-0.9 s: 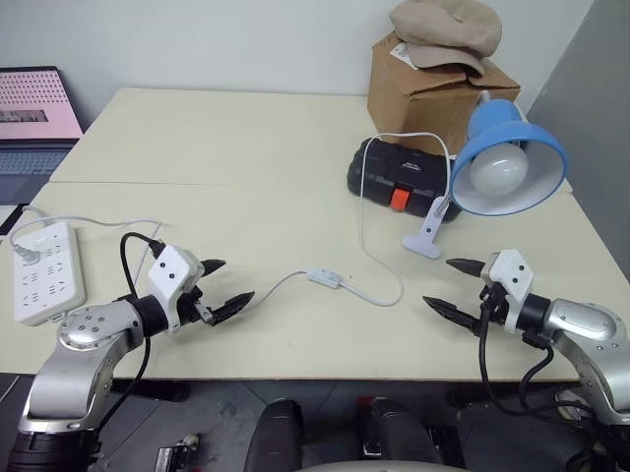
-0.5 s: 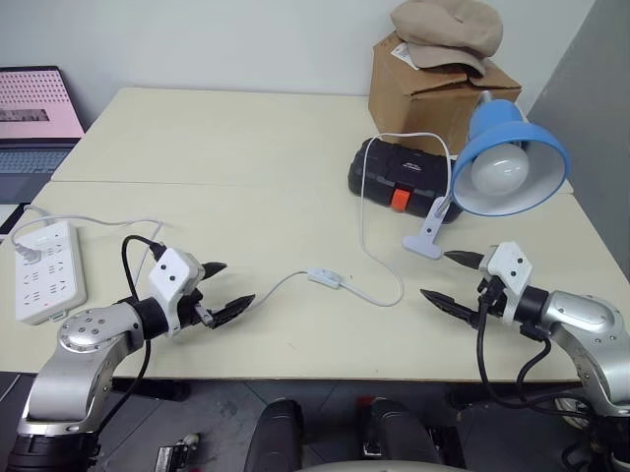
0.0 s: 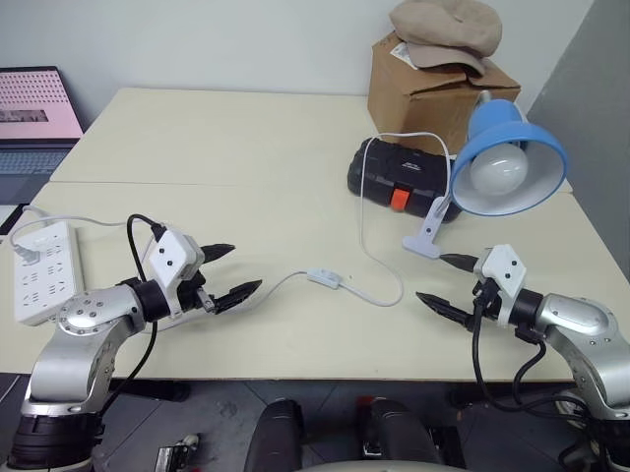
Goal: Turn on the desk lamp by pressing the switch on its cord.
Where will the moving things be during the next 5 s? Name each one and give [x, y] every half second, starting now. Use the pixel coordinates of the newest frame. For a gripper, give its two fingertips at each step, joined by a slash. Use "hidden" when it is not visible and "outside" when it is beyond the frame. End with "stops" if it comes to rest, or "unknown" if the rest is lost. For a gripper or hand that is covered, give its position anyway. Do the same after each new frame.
white inline cord switch: [324, 278] [324, 278] [324, 278] [329, 281] [331, 263] [334, 246] [339, 243] [342, 236] [357, 240] [363, 240] [362, 238]
left gripper: [235, 247]/[263, 280] [288, 251]/[301, 287] [311, 261]/[315, 296] [320, 272]/[323, 291] [319, 257]/[325, 273] [322, 243]/[330, 257] [326, 240]/[336, 255] [328, 234]/[337, 251] [342, 237]/[352, 253] [347, 236]/[358, 251] [348, 234]/[358, 249]
right gripper: [439, 257]/[415, 292] [432, 269]/[405, 300] [431, 283]/[402, 314] [433, 285]/[403, 316] [425, 279]/[395, 308] [393, 267]/[367, 277] [360, 244]/[341, 227] [348, 248]/[329, 237] [358, 258]/[341, 250] [363, 250]/[350, 238] [365, 244]/[356, 229]

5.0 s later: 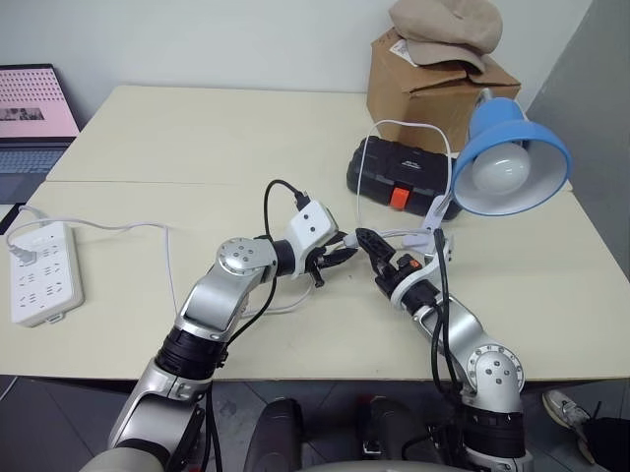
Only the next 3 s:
white inline cord switch: [362, 238] [362, 238] [360, 237] [360, 237] [347, 236] [332, 243] [337, 257]
left gripper: [348, 234]/[358, 249] [348, 234]/[358, 249] [345, 234]/[355, 250] [345, 234]/[355, 249] [333, 232]/[343, 248] [309, 231]/[319, 252] [288, 227]/[303, 264]
right gripper: [365, 244]/[356, 229] [361, 244]/[352, 231] [362, 243]/[350, 235] [364, 243]/[353, 232] [375, 255]/[354, 250] [391, 261]/[363, 286] [402, 252]/[380, 292]

